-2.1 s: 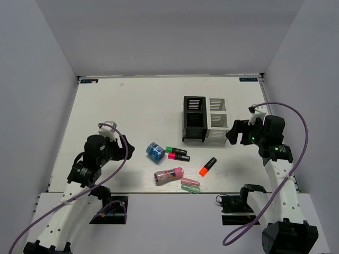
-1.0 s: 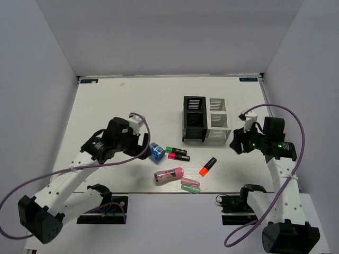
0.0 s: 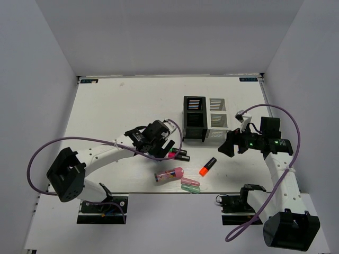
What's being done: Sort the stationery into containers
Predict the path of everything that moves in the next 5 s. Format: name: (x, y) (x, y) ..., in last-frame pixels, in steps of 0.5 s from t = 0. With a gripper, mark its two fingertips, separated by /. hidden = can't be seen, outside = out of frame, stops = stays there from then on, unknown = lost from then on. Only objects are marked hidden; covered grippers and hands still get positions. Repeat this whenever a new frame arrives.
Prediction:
blue jar: (155, 152) (155, 152) (158, 152) (165, 153) (173, 154) (181, 154) (187, 152) hidden (191, 128) (192, 128) hidden
robot's left gripper: (148, 143)/(162, 154) (148, 144)/(161, 154) (149, 148)/(160, 156) (154, 139)/(166, 146) (157, 140)/(169, 147) (175, 148)/(182, 162) (183, 136)/(188, 153) (183, 125)/(188, 141) (182, 126)/(188, 142) (186, 127)/(192, 144) (191, 124)/(197, 140)
robot's right gripper: (218, 149)/(229, 142) (218, 149)/(229, 142) (218, 149)/(229, 142) (223, 146)/(224, 145) (217, 149)/(226, 144) (209, 119)/(209, 116) (201, 130)/(201, 129) (204, 142)/(209, 140) (200, 135)/(204, 133) (193, 130)/(196, 129) (188, 135)/(192, 132)

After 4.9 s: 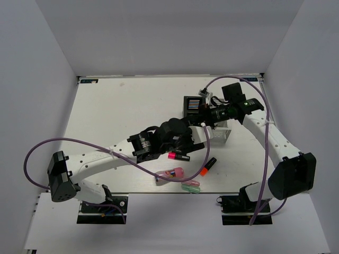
blue jar: hidden hidden hidden (193, 115) (194, 108) (195, 102) (197, 96) (197, 94) (196, 95) (194, 96) (194, 97)
robot's left gripper: (191, 124)/(197, 140) (192, 123)/(198, 139) (190, 120)/(198, 138) (178, 118)/(190, 136) (141, 129)/(157, 143) (125, 141)/(142, 153) (127, 142)/(143, 154) (127, 144)/(143, 155) stops
robot's right gripper: (188, 134)/(193, 131) (187, 135)/(192, 132) (187, 135)/(193, 131) (187, 128)/(193, 123) (186, 114)/(192, 106) (183, 99)/(189, 90) (190, 95)/(196, 86) (189, 100)/(194, 91) (188, 100)/(193, 92) stops

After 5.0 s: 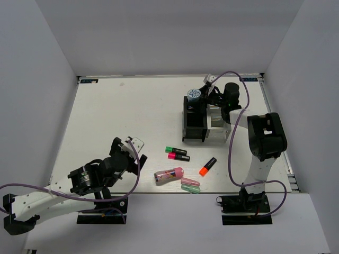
blue jar: (194, 97) (194, 98) (194, 107) (194, 107) (194, 107) (194, 107) (194, 107) (194, 107) hidden hidden hidden
clear tube with pink cap: (169, 175) (169, 175) (169, 175) (169, 175) (169, 175) (169, 175) (170, 173) (172, 170) (182, 147) (193, 122) (196, 114)
robot's left gripper: (126, 146)/(142, 157) (126, 146)/(142, 157) (126, 146)/(142, 157) (138, 152)/(138, 152) (166, 152)/(177, 164) (173, 164)/(180, 175) (173, 168)/(179, 178) (172, 171)/(177, 179) (189, 116)/(198, 123) (202, 106)/(210, 112) (199, 98)/(207, 102)
robot's right gripper: (187, 102)/(192, 93) (187, 103)/(192, 94) (187, 102)/(193, 91) (192, 93)/(196, 89) (211, 117)/(216, 113) (216, 141)/(225, 134) (219, 141)/(228, 135) (225, 137)/(227, 136) (221, 143)/(223, 141) (219, 149)/(219, 145) (221, 143)/(222, 138)

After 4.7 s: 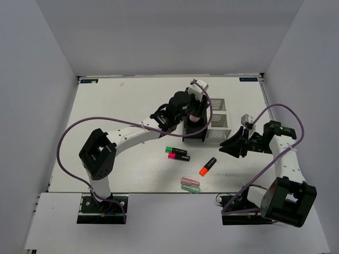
clear tube with pink cap: (197, 113) (196, 116) (195, 119) hidden (195, 121) stops
robot's left gripper: (200, 99)/(208, 104) (199, 100)/(207, 104) (198, 106)/(206, 109) (202, 107)/(212, 113) (161, 130)/(171, 135) (132, 149)/(146, 156) (126, 155)/(137, 159) (131, 157)/(138, 160) stops
robot's right gripper: (219, 148)/(220, 144) (222, 143)/(223, 137) (222, 143)/(224, 135) (222, 147)/(226, 131) (233, 125)/(236, 121) (226, 97)/(238, 82) (204, 97)/(204, 97) (212, 168)/(203, 154) (213, 179)/(206, 172) (205, 174)/(200, 166) (202, 170)/(198, 162)

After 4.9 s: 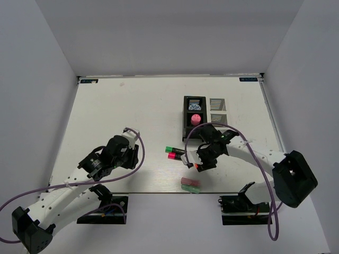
orange highlighter: (204, 164) (201, 156) (197, 148) (194, 142) hidden hidden (216, 101) (213, 106) stops
robot's left gripper: (131, 158)/(137, 160) (131, 158)/(137, 160) (131, 159)/(137, 161) (131, 158)/(137, 161) (132, 159)/(137, 162) (132, 160)/(138, 162) (133, 160)/(142, 164) (151, 148)/(155, 150) (167, 142)/(172, 148) (167, 145)/(171, 151) (169, 145)/(173, 151)
robot's right gripper: (202, 170)/(198, 161) (200, 168)/(197, 160) (200, 169)/(199, 165) (190, 125)/(192, 120) (213, 95)/(217, 93) (216, 91)/(221, 90) (211, 96)/(221, 93) (202, 104)/(212, 94) (205, 145)/(206, 141) stops

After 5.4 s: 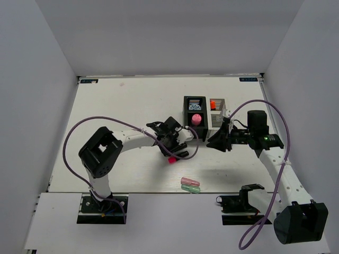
green highlighter: (177, 149) (170, 155) (160, 161) (159, 161) (161, 157) (173, 139) hidden hidden (219, 102) (219, 106) (219, 106)
robot's left gripper: (168, 151)/(170, 155) (160, 158)/(162, 162) (150, 164)/(153, 169) (158, 159)/(162, 166) (163, 157)/(166, 160) (183, 124)/(187, 127) (221, 94)/(225, 97) (222, 87)/(226, 89) (220, 91)/(224, 93) (221, 91)/(226, 93) (218, 97)/(218, 97)
robot's right gripper: (206, 144)/(207, 140) (207, 144)/(208, 140) (206, 145)/(208, 140) (207, 145)/(208, 140) (208, 145)/(209, 140) (212, 142)/(218, 133) (232, 126)/(238, 124) (235, 126)/(243, 124) (235, 126)/(246, 124) (234, 127)/(248, 124) (226, 135)/(227, 134)

